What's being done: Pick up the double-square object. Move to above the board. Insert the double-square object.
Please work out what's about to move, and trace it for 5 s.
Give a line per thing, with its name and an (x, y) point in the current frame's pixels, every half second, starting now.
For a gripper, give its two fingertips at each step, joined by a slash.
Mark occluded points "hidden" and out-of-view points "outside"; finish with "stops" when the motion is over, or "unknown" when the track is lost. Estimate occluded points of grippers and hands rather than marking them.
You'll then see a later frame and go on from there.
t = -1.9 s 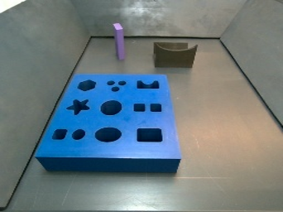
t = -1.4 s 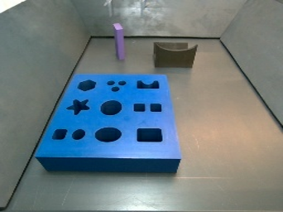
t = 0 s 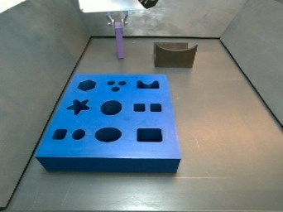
purple double-square peg: (119, 40) (118, 39) (115, 32) (109, 16) (104, 4) hidden hidden hidden hidden hidden (134, 1)
gripper: (126, 33)/(114, 34) (125, 33)/(114, 34) (121, 26)/(110, 26) (115, 8)/(103, 8) outside outside outside outside outside outside outside

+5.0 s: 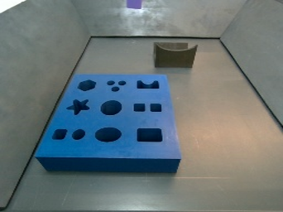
purple double-square peg: (134, 1) (134, 1) (134, 9) (135, 31) (137, 56) (139, 80) (144, 86) (147, 87) (148, 86) (147, 88) (147, 89)
gripper: outside outside outside (143, 25)/(130, 19) (138, 62)/(132, 53) (139, 81)/(139, 71) (145, 83)/(146, 72) (148, 84)/(147, 72) (149, 82)/(148, 71) (147, 85)/(147, 73) (150, 85)/(149, 73)

